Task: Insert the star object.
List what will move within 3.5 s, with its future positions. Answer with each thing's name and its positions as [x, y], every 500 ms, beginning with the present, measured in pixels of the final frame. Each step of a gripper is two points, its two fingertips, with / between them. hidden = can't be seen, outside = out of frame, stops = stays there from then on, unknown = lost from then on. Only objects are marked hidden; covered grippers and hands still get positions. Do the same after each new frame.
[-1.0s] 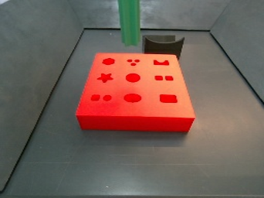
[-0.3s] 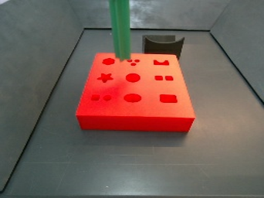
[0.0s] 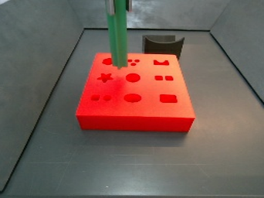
green star peg: [118, 28] [112, 26] [114, 31] [110, 36] [106, 41] [102, 46] [101, 54] [103, 60]
gripper: [129, 9]/[109, 13] [124, 9]/[105, 12] [125, 14]/[107, 18] [121, 20]/[103, 24] [115, 23]/[97, 27] [110, 30]/[92, 35] [109, 38]/[92, 42] [115, 50]/[99, 53]

